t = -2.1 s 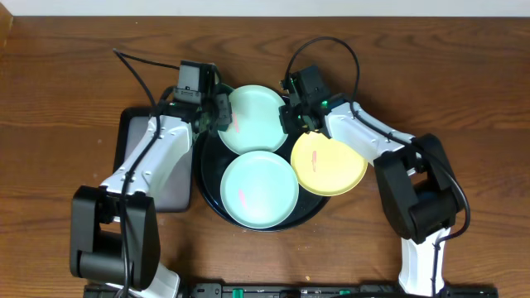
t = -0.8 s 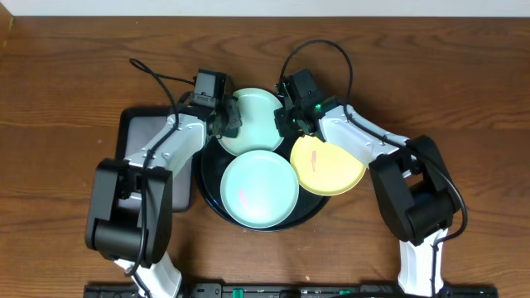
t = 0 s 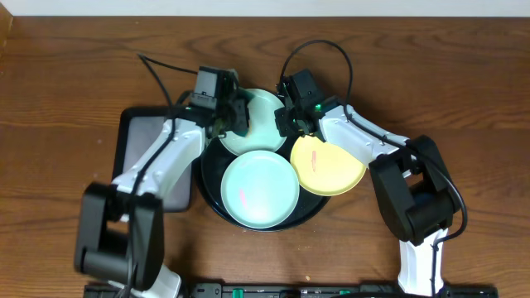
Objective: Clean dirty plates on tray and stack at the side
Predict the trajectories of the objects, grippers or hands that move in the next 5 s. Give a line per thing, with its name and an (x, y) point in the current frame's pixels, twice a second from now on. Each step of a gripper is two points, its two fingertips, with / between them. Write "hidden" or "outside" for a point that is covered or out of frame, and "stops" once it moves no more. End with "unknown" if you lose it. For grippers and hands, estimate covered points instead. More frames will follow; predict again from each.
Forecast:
green and yellow sponge: (239, 113) (236, 110) (233, 106) (234, 109) (235, 112) (242, 109) (242, 114) (235, 126) (243, 125) (241, 126) (239, 126)
robot's left gripper: (239, 112)/(241, 112) (233, 104)/(235, 104) (230, 103)/(232, 103) (230, 103)/(232, 102) (232, 107)/(234, 106) (255, 111)/(256, 111) (236, 108)/(237, 108) (231, 119)/(233, 119) (244, 120)/(246, 120) (228, 112)/(230, 111) (229, 119)/(231, 119)

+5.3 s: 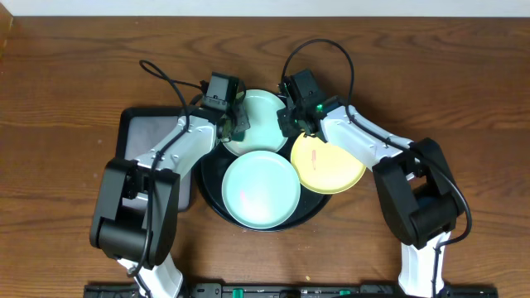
pale green plate: (255, 123) (255, 123) (254, 123) (250, 127) (245, 133) (236, 111) (213, 99) (195, 94) (185, 90) (168, 94) (159, 94)
green and yellow sponge: (238, 127) (244, 118) (192, 126) (153, 135) (142, 141) (143, 142) (142, 142) (137, 142) stops
robot's left gripper: (235, 120)/(237, 119) (253, 117)/(254, 117) (167, 133)/(169, 133) (124, 146)/(125, 144) (127, 143)/(128, 141) (132, 139)/(134, 138) (132, 139)/(134, 138) (131, 144)/(132, 142) (123, 141)/(125, 140) stops
robot's right gripper: (288, 120)/(289, 119) (282, 121)/(295, 118) (281, 122)/(296, 118) (274, 128)/(286, 124) (276, 119)/(276, 119) (269, 91)/(269, 91) (241, 89)/(241, 89) (225, 83)/(225, 83) (223, 77)/(223, 77) (201, 80)/(201, 80) (185, 72)/(185, 72)

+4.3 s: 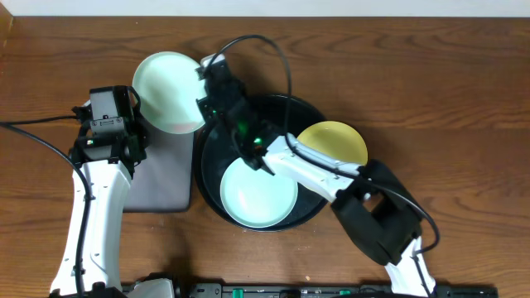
pale green plate: (171, 93) (162, 95) (153, 92) (156, 93) (192, 94) (255, 90) (339, 92) (375, 107) (377, 112) (379, 117) (380, 117)
green and yellow sponge: (135, 142) (135, 142) (135, 142) (135, 142) (135, 142) (135, 142) (135, 142) (135, 142) (136, 142) (138, 140) (155, 132)
robot's left gripper: (123, 141)/(125, 140) (123, 141)/(125, 140) (123, 141)/(125, 140) (123, 141)/(125, 140) (123, 141)/(125, 139) (123, 141)/(125, 140) (123, 141)/(125, 140) (123, 141)/(125, 140) (124, 141)/(126, 139) (130, 135)/(132, 134) (152, 130)/(153, 129)
robot's right gripper: (207, 77)/(207, 77) (190, 75)/(190, 75) (175, 68)/(175, 68) (178, 71)/(178, 71) (217, 72)/(217, 72) (285, 66)/(285, 66) (386, 92)/(386, 92) (415, 121)/(415, 121) (405, 135)/(422, 142) (377, 136)/(401, 141) (349, 137)/(378, 138)

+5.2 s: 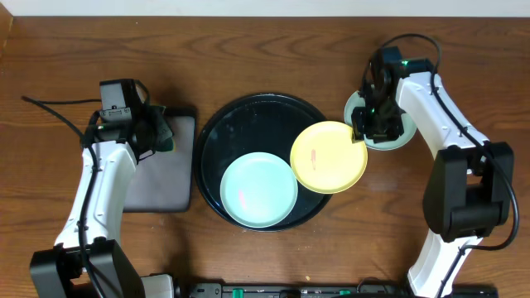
yellow plate: (329, 157) (319, 144) (296, 111) (269, 113) (267, 116) stops
green and yellow sponge: (161, 129) (162, 126) (162, 124) (162, 124) (162, 124) (162, 123) (161, 122) (161, 121) (161, 121) (163, 121) (172, 115)
robot's left gripper: (157, 130)/(158, 129) (157, 127)/(159, 126) (157, 125)/(159, 124) (157, 124)/(159, 123) (157, 124)/(159, 123) (156, 122)/(158, 121) (156, 122)/(158, 121) (157, 122)/(159, 121) (157, 122)/(159, 121) (157, 121)/(159, 121) (171, 117)/(173, 117)
robot's right gripper: (354, 141)/(372, 142) (355, 148)/(355, 148) (335, 106)/(335, 106) (298, 105)/(298, 105) (297, 114)/(311, 110) (296, 108)/(314, 105) (294, 119)/(318, 115) (296, 113)/(307, 112) (302, 116)/(302, 116) stops

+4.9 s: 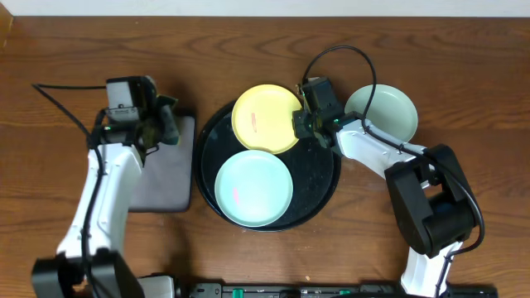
yellow plate: (267, 119) (266, 121) (264, 126) stops
light turquoise plate: (253, 189) (255, 190) (256, 197) (256, 198) (256, 198) (258, 199) stops
green and yellow sponge: (167, 121) (192, 93) (243, 94) (251, 114) (250, 129) (250, 131) (250, 131) (250, 132) (249, 132) (248, 132) (251, 128)
robot's left gripper: (165, 121)/(167, 120) (192, 99)/(194, 99) (248, 102)/(250, 102) (248, 112)/(250, 112) (243, 122)/(245, 122) (242, 125)/(247, 124) (240, 126)/(248, 124) (240, 127)/(247, 126) (238, 127)/(245, 126) (239, 127)/(241, 127) (250, 124)/(252, 124)

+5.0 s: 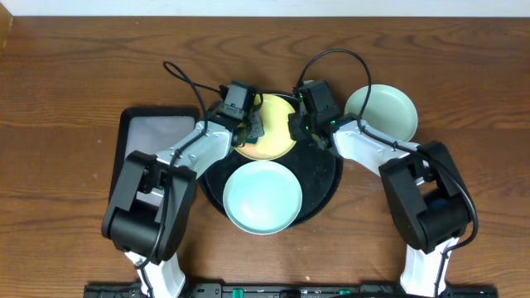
green and yellow sponge: (251, 128) (252, 110) (250, 108) (249, 123) (266, 121) (242, 118) (243, 127) (235, 124) (228, 121) (169, 136) (131, 147)
robot's left gripper: (250, 124)/(252, 124) (275, 119)/(277, 119) (244, 106)/(246, 106) (239, 120)/(241, 120) (267, 123)/(268, 122) (239, 118)/(241, 117) (241, 125)/(243, 124) (265, 125)/(266, 124) (243, 115)/(245, 114) (146, 136)/(148, 135) (110, 151)/(112, 150)

